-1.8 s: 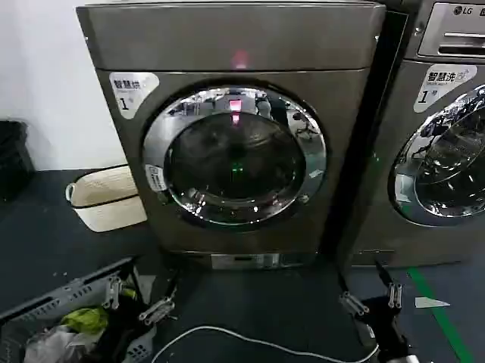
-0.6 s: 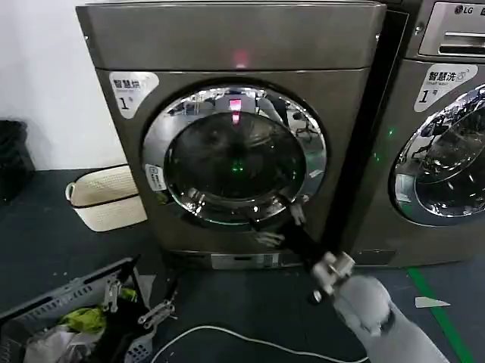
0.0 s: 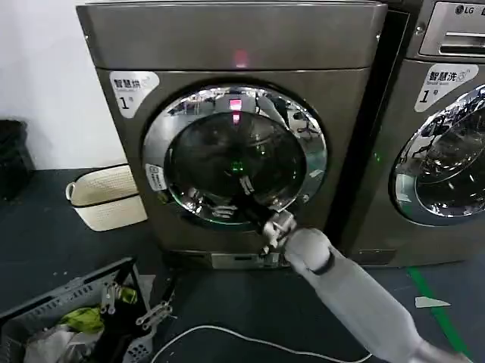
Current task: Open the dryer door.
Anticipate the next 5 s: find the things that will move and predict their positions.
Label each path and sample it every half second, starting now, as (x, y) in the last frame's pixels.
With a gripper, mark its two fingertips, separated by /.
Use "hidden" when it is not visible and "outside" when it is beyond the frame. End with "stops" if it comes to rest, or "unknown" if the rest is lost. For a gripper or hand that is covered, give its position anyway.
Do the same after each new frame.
round glass dryer door: (235, 157) (236, 156) (238, 156) (236, 156) (233, 160) (232, 172) (231, 182) (232, 188) (235, 192) stops
left gripper: (136, 259)/(176, 274) (134, 260)/(175, 274) (131, 262)/(174, 275) (127, 264)/(172, 276) (113, 256)/(155, 271) (92, 248)/(136, 260) (72, 239)/(117, 249) (63, 225)/(106, 233) (77, 195)/(115, 206) (124, 181)/(154, 194) (164, 186)/(189, 204)
right gripper: (199, 196)/(230, 166) (177, 192)/(205, 163) (160, 185)/(183, 159) (152, 186)/(170, 160) (153, 206)/(167, 172) (165, 233)/(170, 197) (180, 261)/(178, 221) (214, 283)/(209, 253) (272, 280)/(270, 329) (351, 342)/(378, 267) outside

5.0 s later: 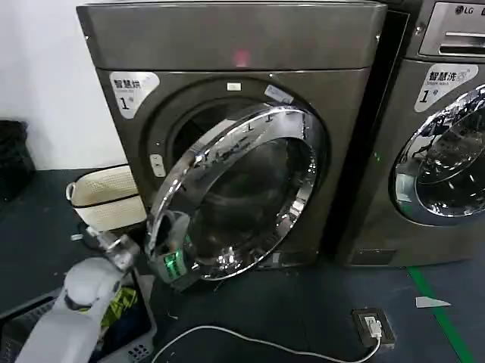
round glass dryer door: (237, 194) (242, 204) (328, 226) (404, 241) (416, 213) (416, 194) stops
left gripper: (164, 186)/(189, 204) (205, 195)/(230, 219) (259, 199)/(280, 231) (310, 203)/(329, 240) (349, 199)/(367, 237) (370, 196)/(392, 229) (371, 196)/(394, 228) (347, 201)/(368, 236) (287, 214)/(306, 249) (223, 230)/(239, 254) (159, 245)/(171, 259)

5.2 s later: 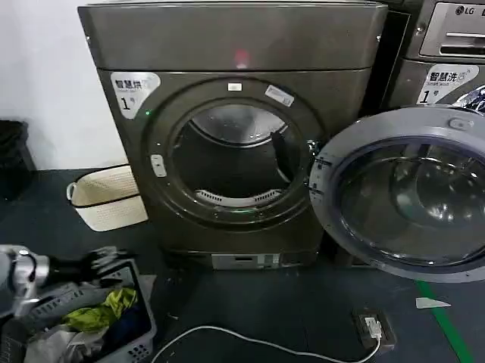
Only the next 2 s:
left gripper: (133, 252)/(144, 262) (105, 267)/(113, 278) (82, 282)/(88, 294) (82, 299)/(86, 312) (82, 316)/(85, 329)

